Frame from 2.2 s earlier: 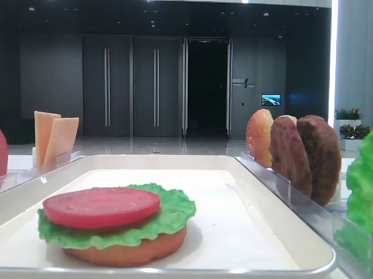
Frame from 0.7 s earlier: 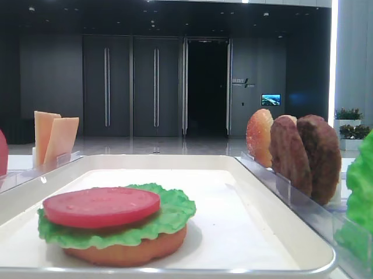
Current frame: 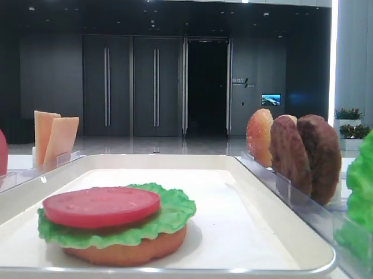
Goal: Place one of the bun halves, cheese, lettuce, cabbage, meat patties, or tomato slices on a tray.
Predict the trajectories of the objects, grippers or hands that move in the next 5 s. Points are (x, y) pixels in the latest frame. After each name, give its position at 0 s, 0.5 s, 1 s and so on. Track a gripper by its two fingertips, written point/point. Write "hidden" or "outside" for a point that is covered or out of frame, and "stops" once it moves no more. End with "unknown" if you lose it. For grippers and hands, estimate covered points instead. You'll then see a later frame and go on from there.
black two-finger gripper: outside outside (315, 26)/(372, 37) (275, 48)/(337, 61) (240, 76)/(303, 84) (245, 99)/(305, 104) (248, 105)/(307, 109) (248, 111)/(307, 115) (246, 121)/(306, 125) (248, 132)/(303, 134) (261, 135)/(300, 135)

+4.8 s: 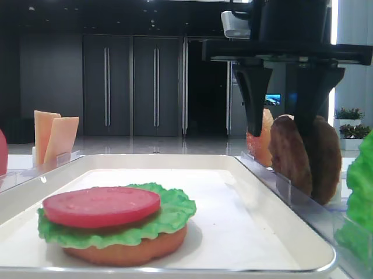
brown meat patty: (291, 157) (291, 157) (291, 157) (285, 119) (247, 57) (192, 50) (146, 75) (99, 103) (83, 147) (80, 168) (100, 186)
black two-finger gripper: (255, 135)/(302, 135) (268, 135)/(298, 134) (274, 136)/(296, 134) (272, 91)/(296, 89) (252, 30)/(280, 30) outside (154, 28)/(179, 46) (114, 55)/(136, 78) (100, 97)/(122, 121) (99, 119)/(121, 142) (104, 95)/(154, 140)

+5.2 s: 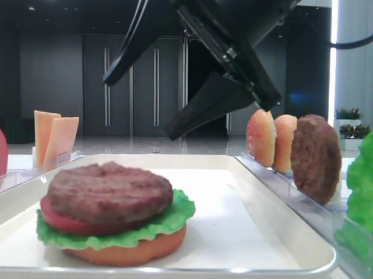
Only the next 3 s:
black two-finger gripper: (107, 82)/(171, 137) (196, 64)/(258, 107) (279, 52)/(337, 84) outside outside outside outside

